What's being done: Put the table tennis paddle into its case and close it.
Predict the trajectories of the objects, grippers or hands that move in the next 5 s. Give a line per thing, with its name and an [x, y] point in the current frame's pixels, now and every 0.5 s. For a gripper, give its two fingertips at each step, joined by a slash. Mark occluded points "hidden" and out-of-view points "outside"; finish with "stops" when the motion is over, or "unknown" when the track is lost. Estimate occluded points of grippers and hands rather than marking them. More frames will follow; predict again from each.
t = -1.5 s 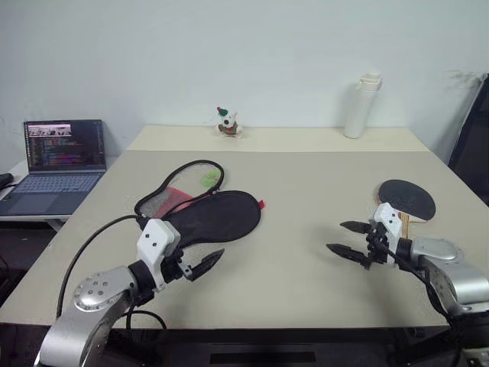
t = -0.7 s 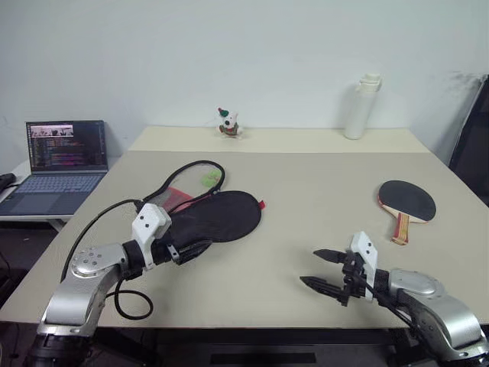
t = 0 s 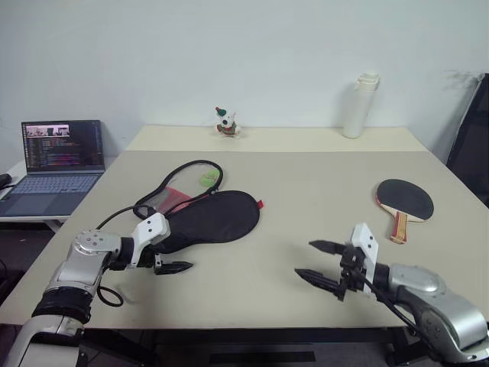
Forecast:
black and red paddle case: [199, 208] [198, 210] [197, 212] [240, 207] [267, 207] [267, 207] [267, 207] [265, 207] [265, 211] [275, 216] [281, 219]
green plush zipper charm: [211, 179] [210, 179] [209, 180] [226, 185] [235, 188] [235, 188] [235, 188] [233, 188] [232, 189] [241, 192] [247, 194]
left gripper: [193, 265]/[180, 240] [189, 259]/[180, 244] [184, 253]/[180, 248] [250, 241]/[247, 237] [287, 235]/[280, 225] [261, 230]/[243, 214] [232, 226]/[215, 206] [233, 231]/[218, 210] [243, 239]/[230, 213] [248, 246]/[237, 218] [254, 247]/[244, 217]
right gripper: [294, 270]/[309, 243] [295, 257]/[310, 230] [296, 244]/[311, 216] [304, 243]/[321, 218] [309, 240]/[328, 218] [303, 230]/[324, 216] [290, 239]/[308, 223] [288, 235]/[299, 226] [300, 236]/[304, 232] [325, 232]/[328, 229] [342, 227]/[348, 221]

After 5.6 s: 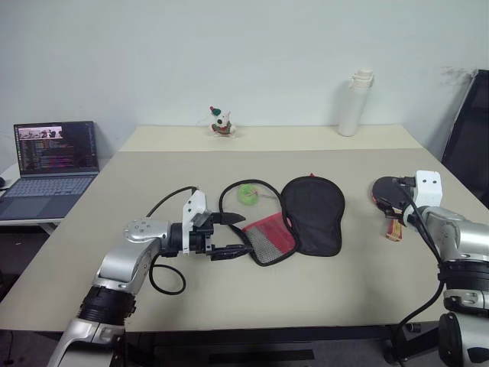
table tennis paddle: [401, 205] [397, 202] [397, 202] [397, 202] [373, 201] [344, 199] [315, 198] [314, 205] [310, 206] stops
left gripper: [254, 248]/[246, 219] [267, 232]/[261, 201] [267, 232]/[261, 201] [267, 232]/[261, 201] [264, 234]/[257, 203] [261, 235]/[254, 205] [258, 237]/[251, 207] [258, 239]/[250, 209] [257, 239]/[249, 210] [256, 239]/[248, 210] [252, 239]/[243, 211]
right gripper: [374, 202]/[393, 183] [377, 206]/[402, 200] [371, 209]/[399, 205] [378, 212]/[394, 209] [363, 212]/[374, 209] [338, 212]/[349, 209] [313, 212]/[324, 209] [313, 219]/[324, 216] [310, 221]/[322, 218] [306, 220]/[320, 213] [301, 216]/[318, 204]

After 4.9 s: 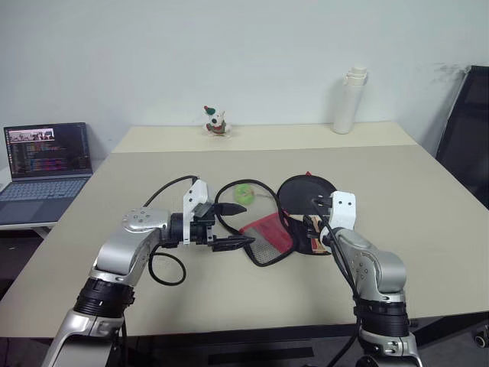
black and red paddle case: [281, 219] [281, 219] [281, 219] [281, 219] [288, 218] [313, 205] [311, 213] [309, 212] [310, 213] [297, 212] [271, 221]
table tennis paddle: [310, 209] [310, 209] [310, 209] [310, 209] [319, 212] [319, 212] [313, 210] [310, 209] [312, 209] [297, 210] [272, 221]
green plush zipper charm: [244, 194] [244, 194] [244, 194] [244, 194] [253, 193] hidden hidden hidden [247, 193] [238, 195] [225, 197]
left gripper: [255, 239]/[247, 210] [238, 240]/[227, 215] [225, 230]/[209, 211] [222, 227]/[217, 225] [238, 222]/[236, 219] [296, 193]/[293, 190] [300, 190]/[296, 187] [278, 197]/[275, 195] [260, 203]/[257, 201] [243, 219]/[239, 217] [224, 248]/[221, 245]
right gripper: [303, 217]/[318, 203] [293, 211]/[319, 204] [296, 219]/[319, 204] [293, 226]/[316, 209] [296, 226]/[317, 210] [332, 234]/[353, 219] [342, 228]/[366, 219] [332, 223]/[354, 217] [324, 222]/[345, 218] [305, 223]/[312, 221] [280, 232]/[286, 231]

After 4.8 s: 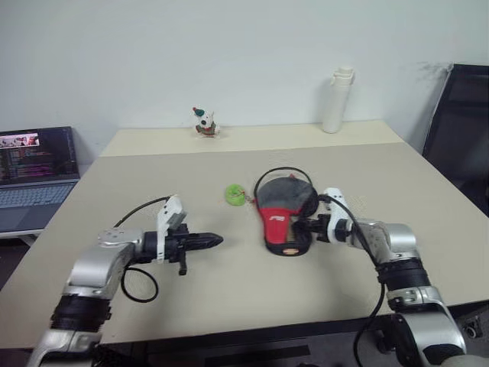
black and red paddle case: [287, 212] [247, 235] [264, 246] [273, 257] [276, 265] stops
table tennis paddle: [287, 212] [248, 234] [265, 244] [274, 254] [277, 261] stops
green plush zipper charm: [235, 195] [209, 201] [215, 207] [219, 212] [220, 215] [220, 215] [222, 215] [223, 214] [228, 211] [235, 207] [242, 203]
left gripper: [224, 239]/[220, 237] [225, 261]/[222, 258] [225, 266]/[222, 263] [224, 269]/[220, 266] [223, 270]/[219, 267] [224, 267]/[220, 264] [226, 240]/[213, 228] [228, 223]/[209, 211] [231, 214]/[215, 206] [236, 208]/[226, 203] [241, 203]/[238, 200]
right gripper: [293, 224]/[298, 223] [262, 243]/[267, 243] [280, 255]/[284, 256] [287, 268]/[291, 269] [282, 279]/[290, 277] [291, 278]/[313, 267] [273, 244]/[295, 229] [260, 242]/[281, 223] [256, 247]/[277, 228] [256, 251]/[277, 234] [257, 255]/[277, 240]

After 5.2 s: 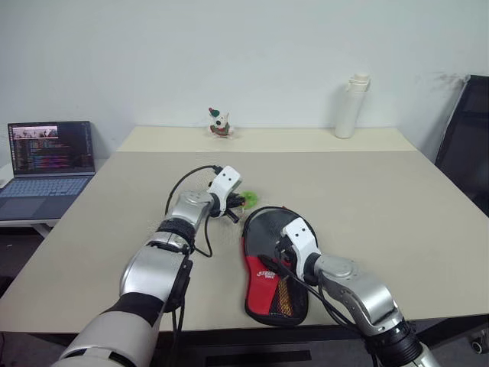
green plush zipper charm: [247, 200] [259, 193] hidden [304, 196] [298, 197] [291, 198] [284, 199] [282, 199] [281, 200] [279, 199] [283, 200]
left gripper: [246, 200]/[244, 198] [257, 194]/[255, 192] [282, 191]/[279, 189] [298, 194]/[295, 191] [294, 202]/[288, 189] [282, 208]/[276, 189] [270, 215]/[264, 190] [271, 227]/[259, 201] [270, 239]/[255, 213] [269, 242]/[255, 216] [281, 245]/[269, 222]
right gripper: [258, 256]/[277, 242] [259, 261]/[278, 247] [258, 265]/[277, 251] [258, 265]/[277, 252] [265, 250]/[285, 238] [277, 223]/[298, 214] [289, 197]/[311, 191] [282, 189]/[305, 185] [278, 200]/[300, 193] [279, 205]/[288, 202] [284, 205]/[288, 203]

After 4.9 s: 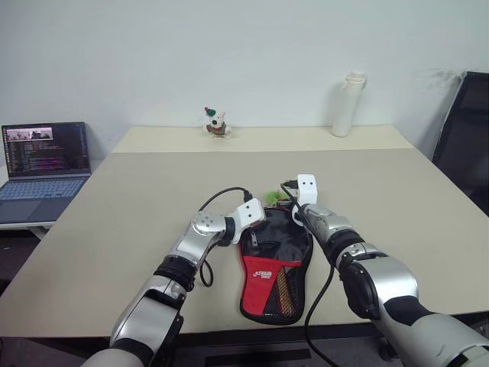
black and red paddle case: [276, 265] [280, 266] [284, 267] [286, 268] stops
table tennis paddle: [277, 262] [282, 263] [287, 264] [288, 265] stops
green plush zipper charm: [277, 199] [306, 203] [329, 231] [334, 269] [329, 297] [327, 303] [327, 303] [328, 294] [327, 316] [315, 354] [319, 357]
left gripper: [280, 245]/[267, 222] [285, 247]/[274, 224] [294, 251]/[283, 227] [304, 254]/[292, 230] [307, 255]/[296, 231] [308, 255]/[296, 231] [308, 255]/[296, 231] [310, 257]/[298, 233] [313, 259]/[301, 235] stops
right gripper: [278, 204]/[283, 202] [307, 208]/[311, 205] [331, 236]/[335, 233] [335, 289]/[341, 283] [330, 353]/[337, 337] [327, 338]/[332, 321] [316, 324]/[326, 296] [324, 304]/[331, 292] [329, 323]/[334, 317] [318, 359]/[323, 354] [310, 358]/[311, 341]

